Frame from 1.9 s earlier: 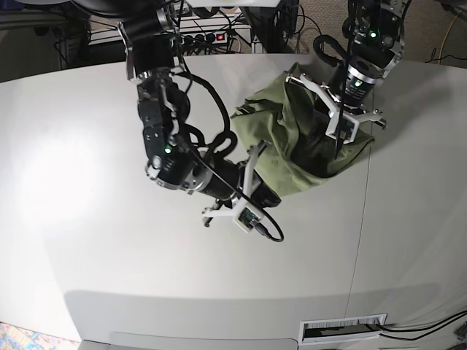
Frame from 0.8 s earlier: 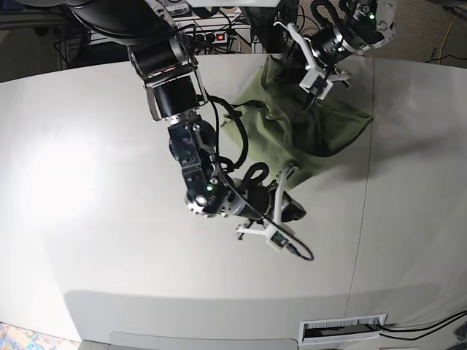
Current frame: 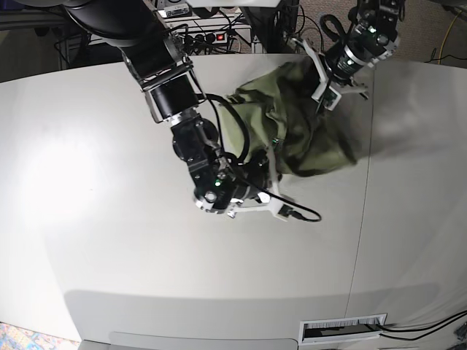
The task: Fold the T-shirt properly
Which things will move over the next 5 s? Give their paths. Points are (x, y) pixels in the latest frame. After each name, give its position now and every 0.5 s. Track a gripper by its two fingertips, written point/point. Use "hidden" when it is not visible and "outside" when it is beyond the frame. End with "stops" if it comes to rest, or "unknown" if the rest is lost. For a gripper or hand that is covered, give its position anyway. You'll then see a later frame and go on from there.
olive green T-shirt: (293, 123) (282, 149) (294, 167) (302, 177) (302, 177) (302, 177) (303, 177) (304, 176) (305, 175) (308, 173) (311, 170)
robot's left gripper: (301, 97)/(299, 96) (324, 145)/(322, 144) (358, 184)/(357, 183) (321, 151)/(319, 150) (325, 163)/(313, 154) (333, 171)/(322, 162) (325, 173)/(314, 165) (340, 172)/(339, 170) (341, 167)/(339, 165) (349, 159)/(344, 152) (347, 138)/(340, 128)
robot's right gripper: (270, 171)/(270, 172) (238, 171)/(238, 171) (235, 178)/(234, 179) (230, 208)/(230, 208) (233, 205)/(232, 206) stops

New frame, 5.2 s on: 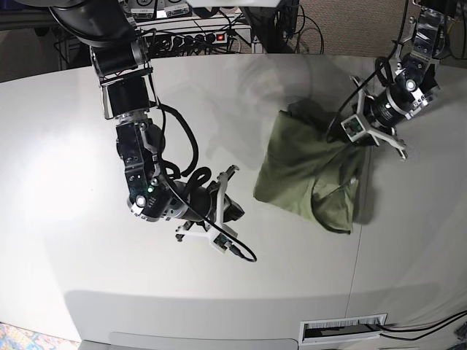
olive green T-shirt: (312, 168) (321, 175) (323, 176) (324, 176) (330, 178) (343, 177) (348, 175) (354, 172) stops
robot's left gripper: (353, 147)/(347, 138) (392, 192)/(387, 187) (409, 193)/(402, 185) (342, 176)/(341, 176) (323, 144)/(322, 144) (355, 142)/(354, 142) (380, 147)/(380, 146) (357, 150)/(356, 150) (358, 109)/(357, 108) (373, 71)/(372, 71) (369, 22)/(368, 22)
robot's right gripper: (235, 205)/(234, 206) (235, 206)/(234, 206) (235, 208)/(235, 208) (229, 214)/(228, 214) (226, 212)/(225, 213) (216, 218)/(216, 219) (222, 209)/(221, 209) (224, 177)/(224, 177) (191, 123)/(190, 123) (143, 70)/(143, 70) (125, 6)/(124, 6)

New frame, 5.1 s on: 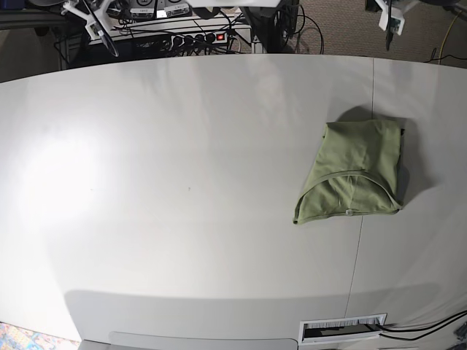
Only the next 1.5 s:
robot's left gripper: (369, 11)/(368, 11) outside outside outside
robot's right gripper: outside outside outside (159, 4)/(159, 4)

